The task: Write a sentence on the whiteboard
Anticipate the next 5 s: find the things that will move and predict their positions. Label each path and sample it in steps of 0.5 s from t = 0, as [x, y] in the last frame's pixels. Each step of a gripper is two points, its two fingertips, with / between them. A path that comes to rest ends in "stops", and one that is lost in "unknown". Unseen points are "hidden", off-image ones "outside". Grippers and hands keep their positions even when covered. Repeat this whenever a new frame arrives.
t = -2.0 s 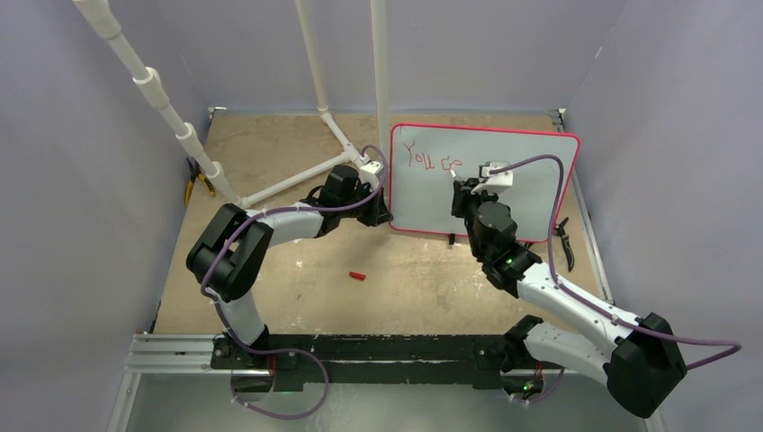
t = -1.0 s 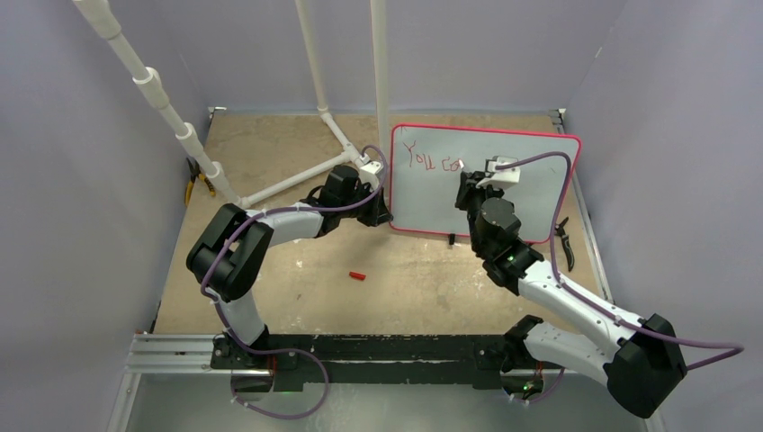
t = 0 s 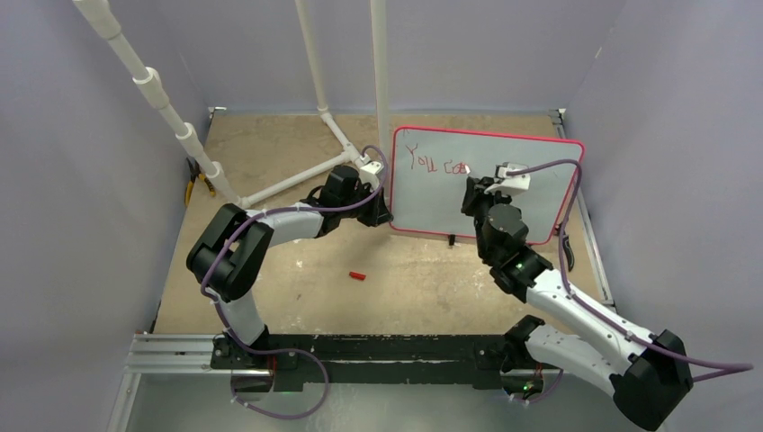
white marker with red ink: [471, 180] [469, 180] [470, 180] [473, 178] [475, 179] [479, 184] [486, 181] [503, 172] [510, 168] stops
robot's left gripper: [392, 217]/[393, 218] [392, 217]/[393, 218] [392, 217]/[393, 218] [392, 217]/[393, 218] [392, 218]/[393, 218] [392, 218]/[393, 218] [391, 212]/[395, 214] [426, 223]/[437, 230] [441, 243]/[458, 248] [444, 239]/[458, 243] [450, 239]/[456, 240]
robot's right gripper: [472, 177]/[473, 177] [470, 177]/[472, 177] [469, 182]/[471, 182] [471, 174]/[473, 174] [476, 175]/[478, 176] [478, 182]/[480, 183] [487, 179]/[489, 180] [504, 170]/[505, 170] [512, 165]/[513, 166] stops

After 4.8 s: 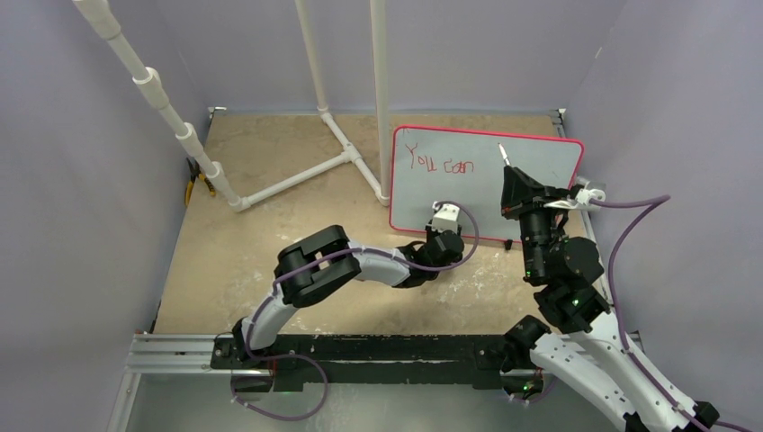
red-framed whiteboard: [482, 184] [483, 189] [478, 199] [469, 204] [461, 209] [455, 202] [441, 190] [434, 186] stops
white marker with red ink: [509, 167] [509, 167] [515, 168] [518, 169] [518, 169] [510, 169] [502, 169] [494, 175] [479, 185] [457, 189] [460, 184]
robot's left gripper: [447, 237]/[457, 240] [447, 240]/[452, 241] [444, 252]/[449, 253] [435, 262]/[441, 262] [432, 263]/[437, 262] [430, 259]/[435, 258] [417, 242]/[422, 242] [407, 235]/[423, 233] [406, 234]/[433, 234] [392, 204]/[417, 212] [357, 170]/[379, 181]
robot's right gripper: [509, 164]/[511, 165] [509, 165]/[511, 165] [517, 166]/[518, 166] [525, 167]/[527, 168] [520, 167]/[522, 167] [510, 166]/[512, 166] [503, 165]/[505, 165] [495, 174]/[497, 174] [476, 182]/[478, 182] [459, 187]/[460, 187] [462, 182]/[463, 182]

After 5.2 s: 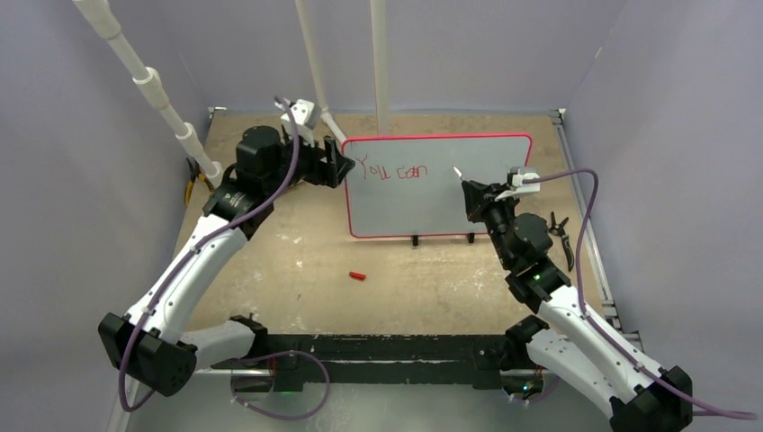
robot's left gripper: [329, 153]/[354, 163] [328, 167]/[346, 174] [340, 167]/[351, 173] [343, 169]/[352, 173] stops

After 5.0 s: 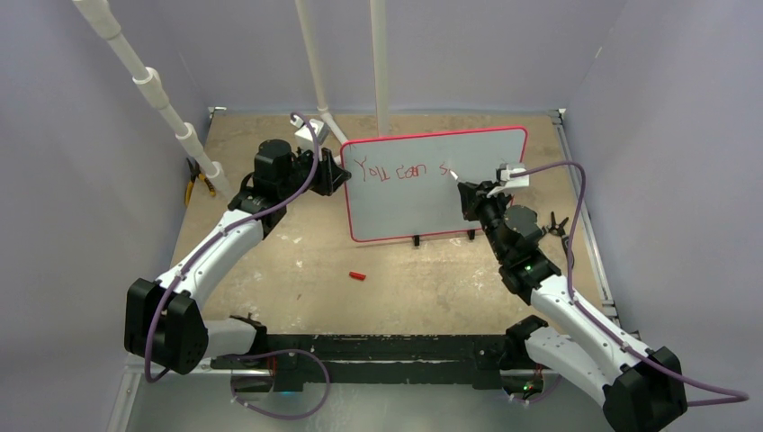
white marker with red ink: [460, 184] [463, 185] [465, 181] [465, 179] [465, 183] [467, 184] [473, 183] [478, 182] [474, 180] stops
robot's right gripper: [462, 182]/[463, 182] [465, 183]/[466, 183] [466, 179]/[468, 179] [467, 177]/[468, 177] [466, 181]/[467, 181] [470, 182]/[471, 182] [475, 181]/[476, 181] [479, 180]/[481, 180] [476, 178]/[478, 178] [471, 176]/[472, 176] [470, 181]/[471, 181]

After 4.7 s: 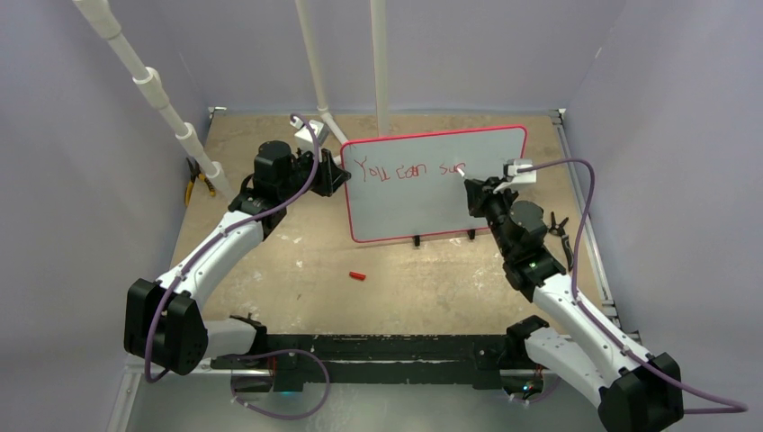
white marker with red ink: [467, 181] [472, 184] [480, 179] stops
robot's right gripper: [469, 179]/[470, 179] [473, 183]/[475, 183] [484, 176]/[485, 176] [481, 173]/[483, 173] [475, 176]/[476, 176] [476, 179]/[478, 179] [486, 177]/[488, 177] [484, 177]/[485, 177] [487, 175]/[489, 175] [483, 174]/[484, 174] [480, 178]/[482, 178]

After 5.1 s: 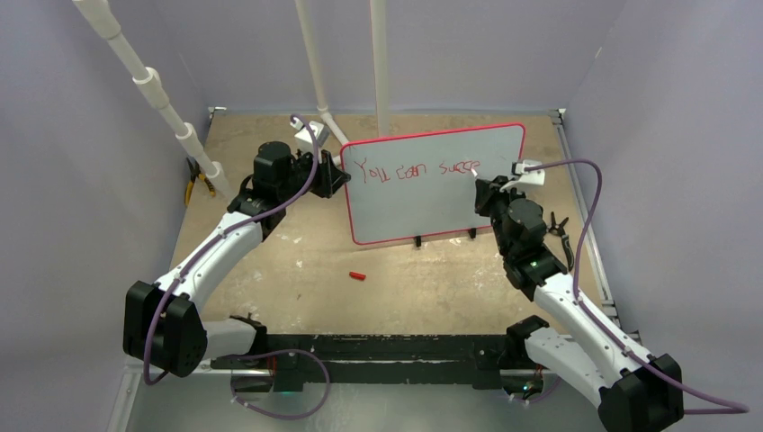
white marker with red ink: [479, 181] [487, 180] [489, 178] [491, 175] [488, 175] [488, 180] [493, 181] [498, 178] [497, 173] [494, 175] [495, 179]
robot's right gripper: [481, 179]/[482, 179] [488, 179]/[490, 179] [490, 177]/[492, 177] [493, 174]/[494, 174] [489, 172]/[490, 172] [488, 178]/[490, 178] [494, 181]/[495, 181] [500, 175]/[501, 175] [499, 170]/[501, 170] [495, 173]/[497, 173] [496, 177]/[498, 177]

